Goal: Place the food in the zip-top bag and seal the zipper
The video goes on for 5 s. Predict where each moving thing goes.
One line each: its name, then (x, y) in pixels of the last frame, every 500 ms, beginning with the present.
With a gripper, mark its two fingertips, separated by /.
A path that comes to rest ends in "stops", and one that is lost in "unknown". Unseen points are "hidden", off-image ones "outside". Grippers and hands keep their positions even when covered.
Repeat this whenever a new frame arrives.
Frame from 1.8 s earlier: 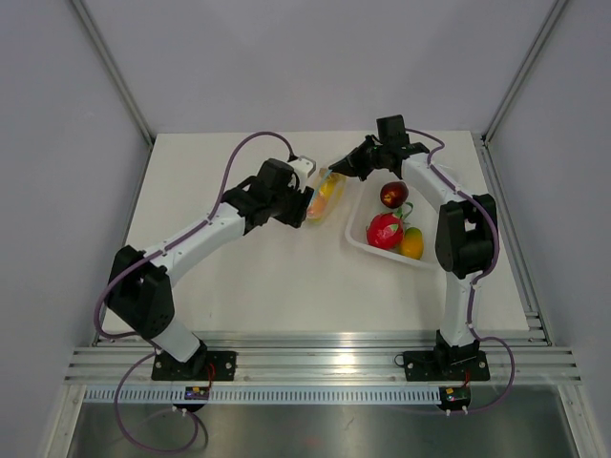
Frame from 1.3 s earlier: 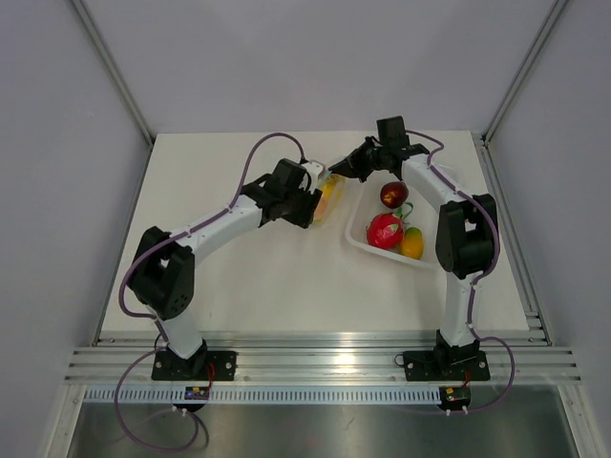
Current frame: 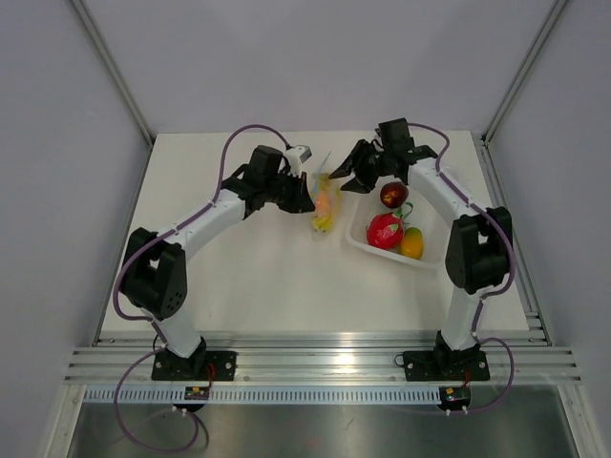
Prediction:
clear zip-top bag: (325, 198) (324, 201) (298, 206) (291, 219) (291, 228) (291, 228) (284, 236) (293, 244) (291, 238) (308, 235) (313, 238)
yellow bananas: (325, 206) (325, 208) (293, 214) (285, 226) (286, 236) (286, 236) (277, 244) (288, 254) (285, 246) (306, 244) (315, 247)
orange-pink peach: (323, 202) (323, 203) (304, 206) (300, 219) (300, 229) (298, 230) (294, 234) (303, 240) (299, 234) (312, 233) (315, 239)
robot's left gripper: (315, 208)/(315, 208) (318, 209)/(318, 209) (318, 208)/(318, 208) (321, 217)/(321, 217) (314, 229)/(314, 229) (313, 230)/(313, 230) (315, 229)/(315, 229) (319, 232)/(319, 232) (318, 229)/(318, 229) (321, 233)/(321, 233) (310, 255)/(310, 255)
robot's right gripper: (331, 177)/(341, 187) (330, 210)/(330, 210) (323, 209)/(323, 209) (320, 190)/(320, 190) (322, 209)/(322, 209) (324, 220)/(329, 224) (305, 217)/(307, 219) (325, 231)/(327, 233) (305, 240)/(307, 241) (328, 230)/(331, 233) (331, 208)/(343, 214)

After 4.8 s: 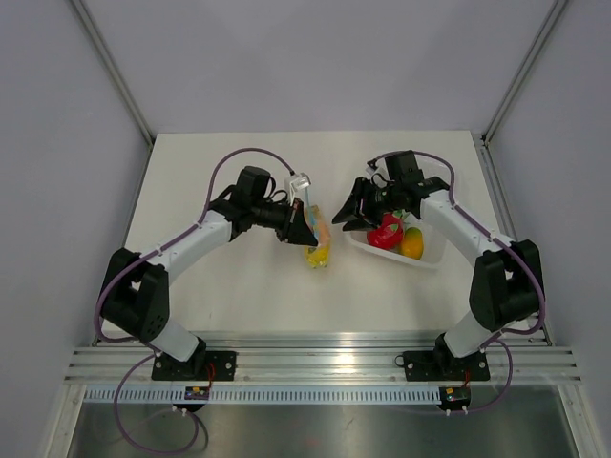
clear zip-top bag: (317, 234) (312, 242) (312, 244) (312, 242) (312, 238) (310, 230) (308, 224) (311, 225) (313, 225) (316, 223) (318, 221)
yellow bananas: (318, 242) (314, 249) (314, 250) (314, 246) (315, 239) (313, 229) (311, 223) (313, 224) (315, 224) (318, 222) (320, 219)
orange-pink peach: (320, 233) (314, 243) (313, 245) (311, 243) (308, 239) (306, 232) (306, 228) (308, 228) (310, 227) (313, 226) (315, 225)
robot's left gripper: (318, 242)/(318, 242) (308, 258)/(308, 258) (306, 258)/(306, 258) (306, 258)/(306, 258) (300, 253)/(300, 253) (293, 245)/(298, 250) (286, 216)/(298, 222) (290, 215)/(303, 220) (297, 222)/(306, 226) (304, 228)/(304, 228) (306, 224)/(306, 224)
robot's right gripper: (334, 221)/(343, 228) (307, 205)/(321, 208) (306, 220)/(315, 221) (298, 223)/(307, 222) (306, 218)/(306, 218) (310, 205)/(310, 205) (310, 200)/(310, 200) (311, 201)/(311, 201) (311, 201)/(311, 201) (311, 200)/(311, 200) (320, 197)/(320, 197)

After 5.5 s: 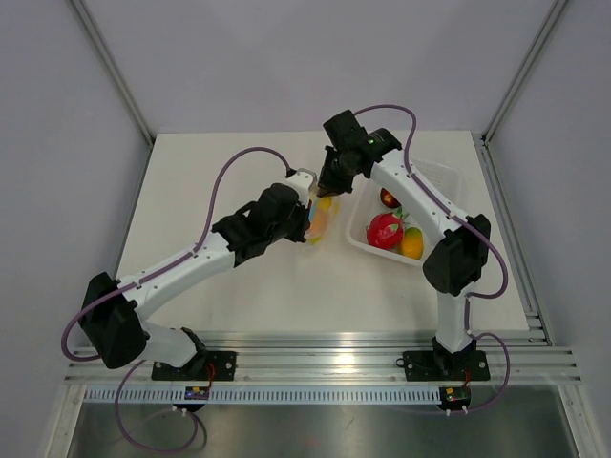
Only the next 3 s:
clear zip-top bag: (321, 218) (321, 219) (323, 222) (325, 219) (326, 208) (324, 203) (330, 208)
yellow bananas: (323, 216) (322, 218) (324, 220) (326, 217) (329, 204) (326, 202) (327, 208)
orange-pink peach: (317, 223) (316, 225) (319, 226) (319, 223) (322, 213) (319, 211) (329, 213)
robot's left gripper: (308, 225)/(309, 225) (308, 230)/(308, 230) (305, 240)/(305, 240) (306, 242)/(309, 244) (265, 219)/(286, 222) (246, 212)/(269, 209) (243, 211)/(270, 207)
robot's right gripper: (321, 193)/(321, 193) (322, 194)/(322, 194) (324, 193)/(324, 193) (325, 195)/(325, 195) (332, 177)/(332, 177) (328, 177)/(328, 177) (317, 172)/(342, 181)

